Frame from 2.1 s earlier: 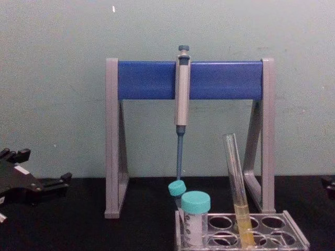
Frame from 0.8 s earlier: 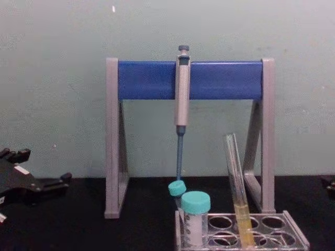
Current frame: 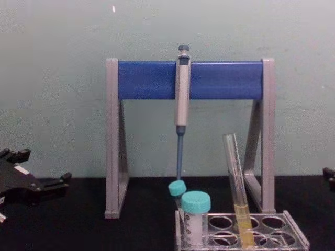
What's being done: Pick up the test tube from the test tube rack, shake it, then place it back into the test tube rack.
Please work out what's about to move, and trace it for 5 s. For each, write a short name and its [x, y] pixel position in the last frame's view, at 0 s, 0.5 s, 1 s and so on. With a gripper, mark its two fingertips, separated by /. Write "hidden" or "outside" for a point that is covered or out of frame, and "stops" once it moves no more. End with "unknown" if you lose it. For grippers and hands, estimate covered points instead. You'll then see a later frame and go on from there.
glass test tube with yellow liquid: [240, 199] [240, 199] [240, 199] [240, 199] [240, 199] [240, 199] [240, 199] [241, 198] [242, 198] [242, 197] [250, 153]
robot's right gripper: [329, 173]/outside [309, 148]/outside [258, 160]/[290, 137] [229, 162]/[259, 140] [217, 166]/[247, 148] [213, 166]/[243, 150] [213, 166]/[243, 150] [218, 162]/[237, 153] [226, 159]/[233, 156] [226, 159]/[233, 156] [235, 120]/[242, 118]

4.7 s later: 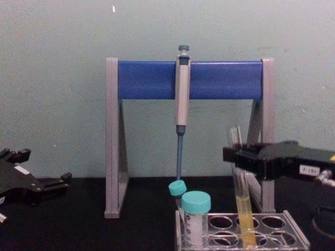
glass test tube with yellow liquid: [242, 191] [255, 128] [265, 108] [273, 98] [263, 100] [270, 101] [277, 101] [283, 101] [279, 101] [275, 101] [271, 101]
robot's right gripper: [227, 151]/[234, 148] [245, 91]/[252, 89] [266, 58]/[274, 56] [268, 59]/[276, 57] [260, 59]/[268, 58] [269, 77]/[274, 76] [294, 84]/[302, 77] [275, 64]/[283, 61] [273, 83]/[278, 82] [288, 83]/[295, 79] [268, 62]/[276, 60]

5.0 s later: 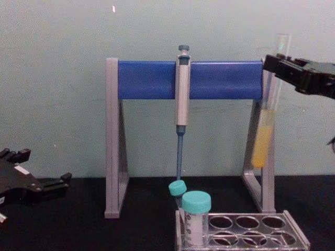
glass test tube with yellow liquid: [271, 101] [279, 118] [284, 119] [279, 111] [250, 113] [257, 111] [264, 108] [262, 113] [255, 132] [251, 159] [247, 177]
robot's right gripper: [268, 62]/[276, 60] [262, 64]/[266, 65] [291, 88]/[297, 84] [268, 73]/[276, 70] [244, 73]/[250, 72] [279, 92]/[286, 90] [268, 73]/[276, 71] [257, 69]/[264, 68] [248, 90]/[255, 88] [241, 119]/[247, 116] [235, 139]/[241, 135]

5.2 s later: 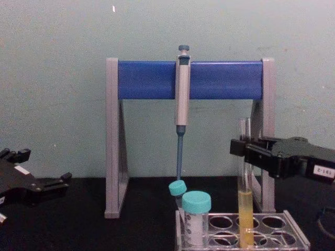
glass test tube with yellow liquid: [245, 185] [245, 192] [244, 195] [244, 198] [242, 198] stops
robot's right gripper: [233, 145]/[240, 142] [232, 153]/[239, 150] [232, 158]/[238, 154] [231, 160]/[237, 155] [231, 160]/[237, 156] [228, 160]/[238, 154] [221, 164]/[243, 150] [220, 166]/[246, 149] [251, 100]/[279, 89] [294, 129]/outside [298, 183]/outside

